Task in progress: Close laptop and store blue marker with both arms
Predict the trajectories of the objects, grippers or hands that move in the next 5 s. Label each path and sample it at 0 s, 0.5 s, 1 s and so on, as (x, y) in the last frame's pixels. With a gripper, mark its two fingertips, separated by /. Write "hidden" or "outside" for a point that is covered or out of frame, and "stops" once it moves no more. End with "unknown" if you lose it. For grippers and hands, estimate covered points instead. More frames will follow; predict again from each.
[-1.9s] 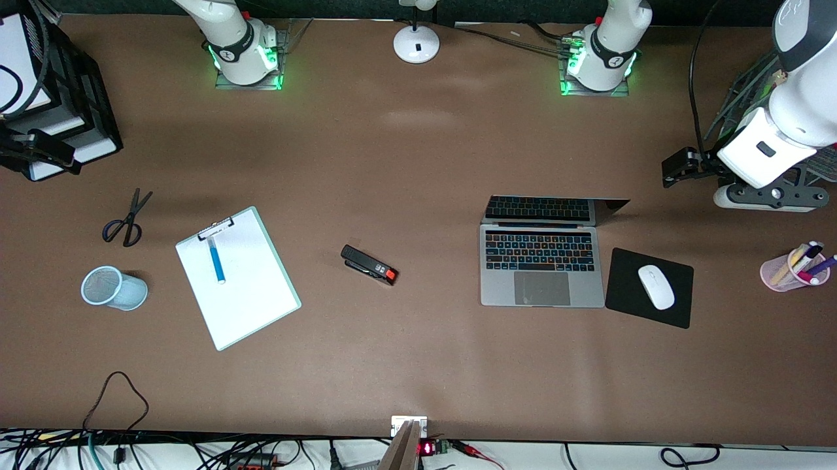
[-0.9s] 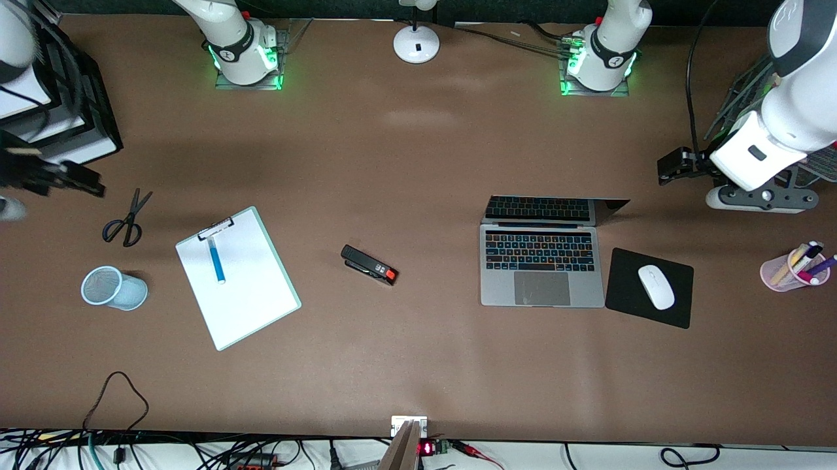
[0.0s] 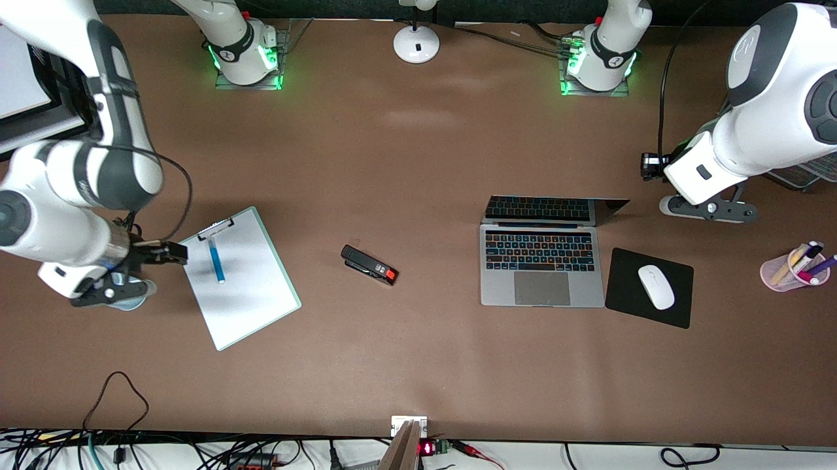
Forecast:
robot's left gripper: (644, 176)/(665, 179) (646, 166)/(647, 166) (589, 167)/(589, 167) (562, 189)/(562, 189) (560, 222)/(561, 222) (553, 255)/(554, 255) (550, 280)/(551, 280) (549, 294)/(550, 294) (549, 302)/(549, 302) stops
robot's right gripper: (139, 268)/(181, 260) (176, 286)/(214, 275) (187, 291)/(223, 277) (200, 289)/(226, 277) (206, 286)/(227, 276) (207, 285)/(226, 277) (210, 284)/(225, 278) stops

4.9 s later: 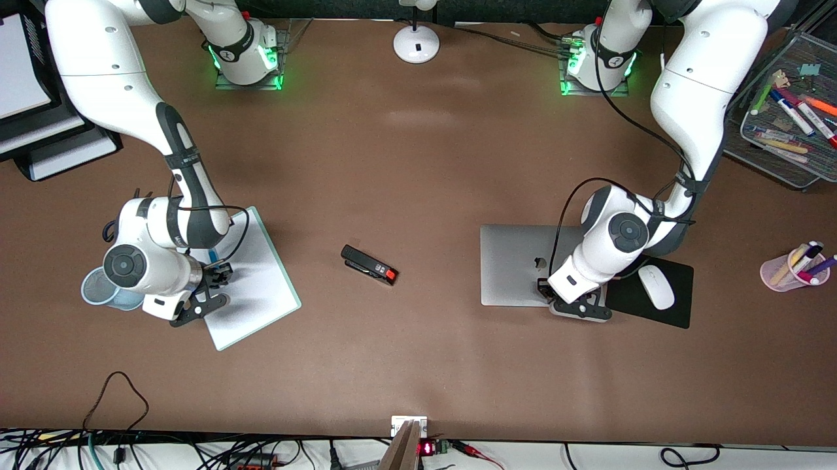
blue marker: (217, 261) hidden hidden hidden (85, 285) (97, 272) (102, 278) (104, 279) (108, 280) (111, 281) (114, 287)
robot's left gripper: (549, 303)/(549, 303) (552, 298)/(553, 298) (580, 256)/(581, 256) (604, 200)/(611, 201) (615, 178)/(654, 182) (674, 166)/(730, 167) (682, 169)/(733, 170) (682, 165)/(735, 169) (683, 163)/(736, 167) (687, 154)/(741, 157) (689, 153)/(743, 156)
robot's right gripper: (216, 285)/(222, 282) (204, 303)/(212, 299) (164, 308)/(172, 302) (111, 310)/(118, 302) (80, 289)/(86, 281) (92, 273)/(96, 265) (101, 280)/(104, 272) (102, 283)/(105, 276) (106, 282)/(109, 274) (116, 280)/(118, 273) (113, 284)/(119, 269)

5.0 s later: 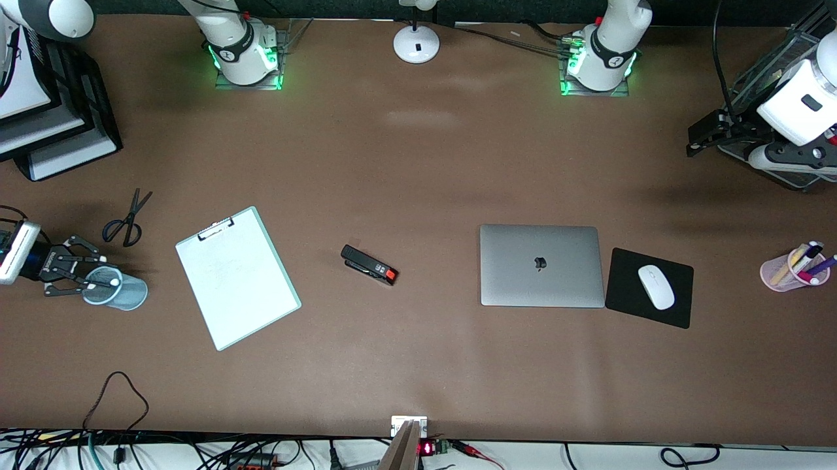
robot's right gripper: (113, 285)/(119, 269) (87, 286)/(101, 247) (55, 261)/(66, 217) (76, 256)/(90, 208) (112, 238)/(138, 196) (137, 224)/(176, 201) (140, 232)/(184, 226) (55, 214)/(103, 218) (22, 188)/(75, 192) stops

